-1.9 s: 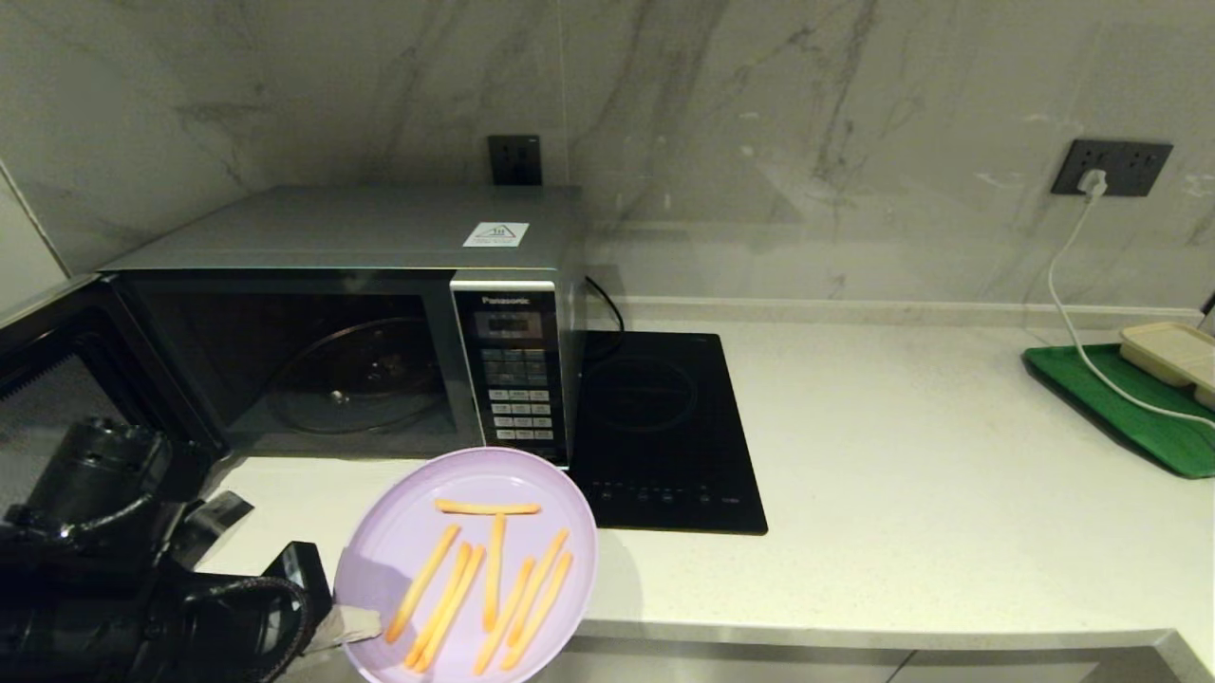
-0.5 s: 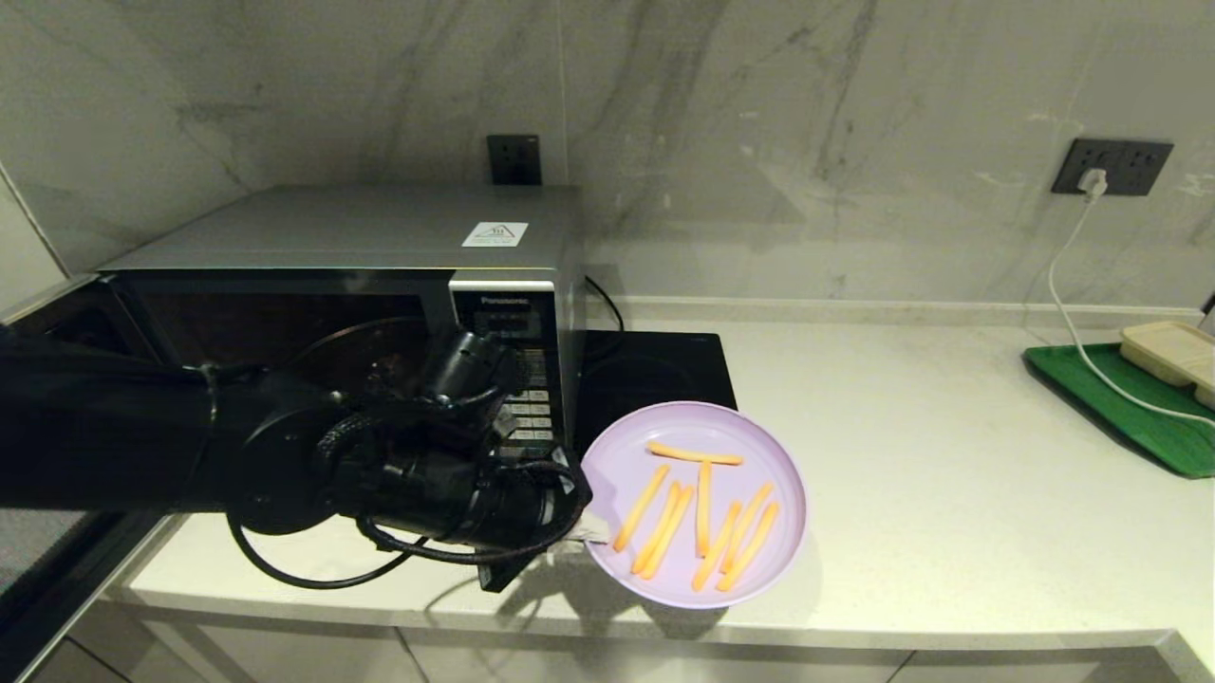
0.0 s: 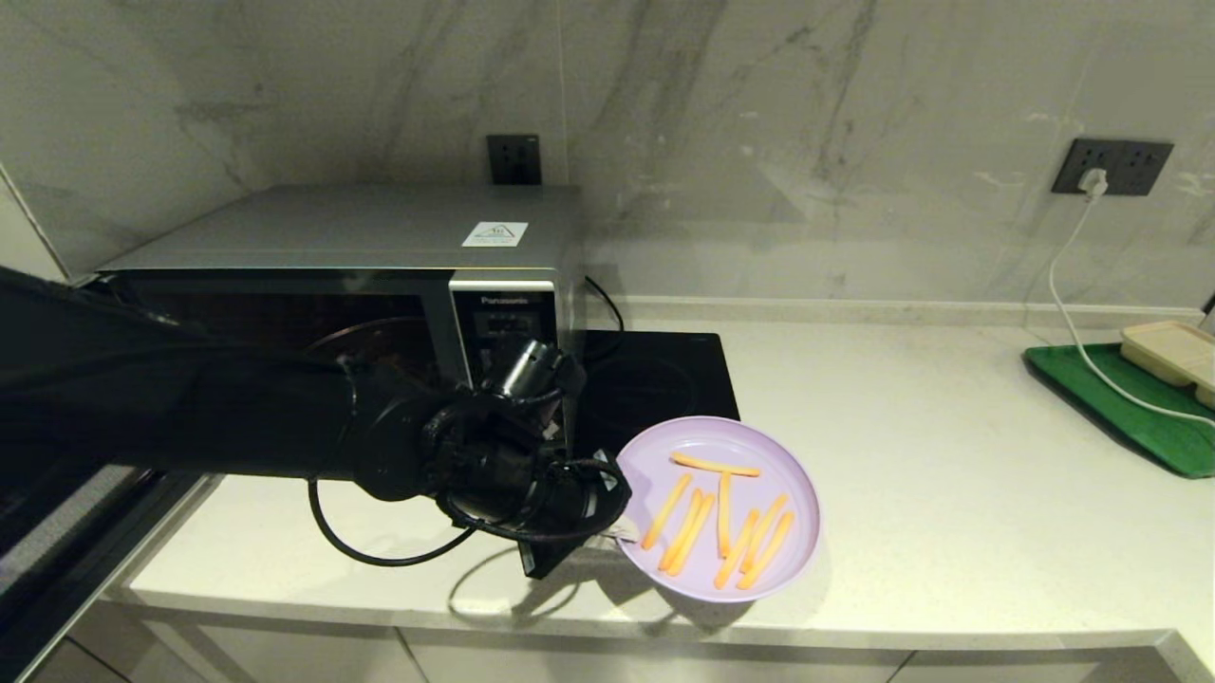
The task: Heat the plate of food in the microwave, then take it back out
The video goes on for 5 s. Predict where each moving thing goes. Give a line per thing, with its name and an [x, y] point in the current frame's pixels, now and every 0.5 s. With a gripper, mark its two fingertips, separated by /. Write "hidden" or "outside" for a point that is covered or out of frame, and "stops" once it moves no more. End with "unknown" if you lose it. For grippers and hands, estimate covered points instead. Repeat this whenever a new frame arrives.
purple plate of fries: [716, 508] [711, 500] [707, 491] [694, 481] [691, 484] [686, 480] [677, 490] [687, 494] [690, 497] stops
robot's left gripper: [630, 540]/[633, 537] [637, 530]/[640, 527] [641, 525]/[643, 522] [634, 516]/[637, 513] [631, 515]/[634, 512] [628, 512]/[630, 509] [618, 515]/[620, 513] [628, 516]/[631, 514] [617, 534]/[644, 511] [589, 542]/[644, 495] [580, 536]/[621, 498]

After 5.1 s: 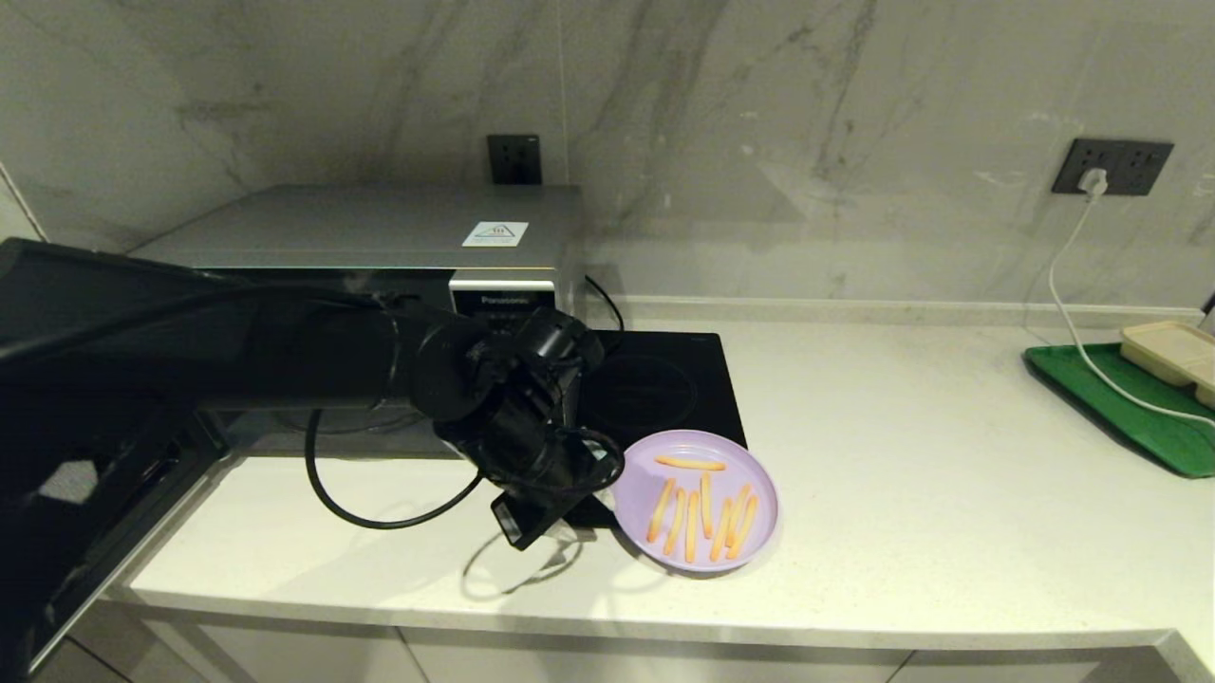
microwave door: [49, 459] [49, 459] [49, 459] [49, 459] [49, 459] [49, 459] [49, 459] [49, 459] [63, 470] [81, 484] [99, 497]
robot's left gripper: [578, 535]/[611, 505] [536, 523]/[538, 521] [316, 417]/[319, 415] [52, 293]/[56, 293] outside outside outside outside outside outside outside

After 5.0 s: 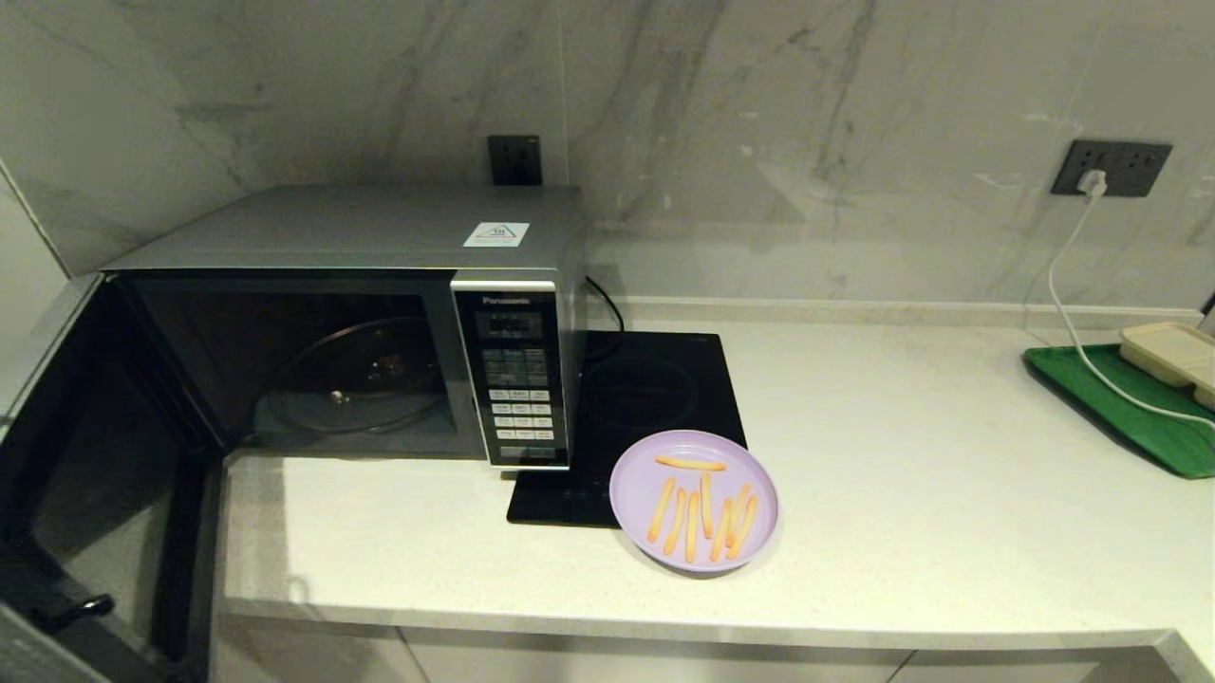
microwave door: [99, 497] [211, 459] [264, 416] [278, 397] [281, 394] [283, 390] [287, 384] [289, 376] stops
robot's left gripper: outside [50, 454]/[53, 452] [158, 466]/[161, 463] [250, 459]/[252, 458] [325, 412]/[327, 411] [365, 379]/[367, 379] [391, 346]/[393, 345] [397, 322]/[399, 322] [393, 309]/[396, 309] [357, 327]/[360, 327] [213, 160]/[216, 159]

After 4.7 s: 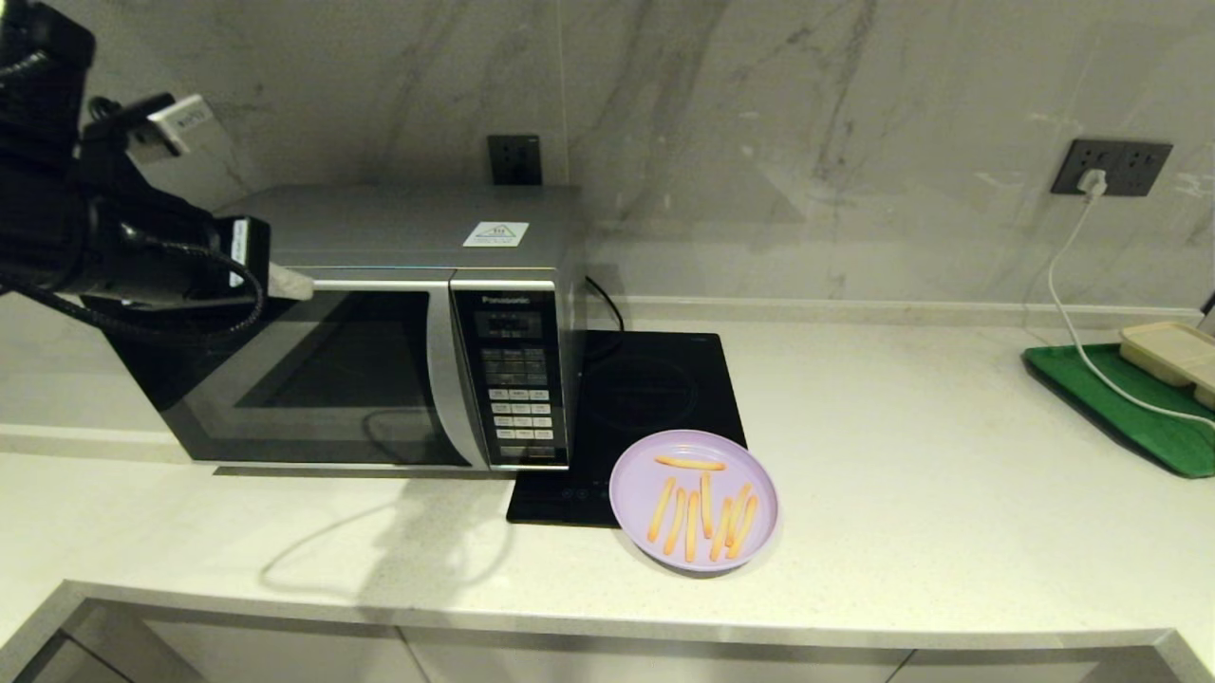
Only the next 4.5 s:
robot's left gripper: [310, 289]/[312, 289] [84, 67]/[87, 66] outside outside outside outside stops

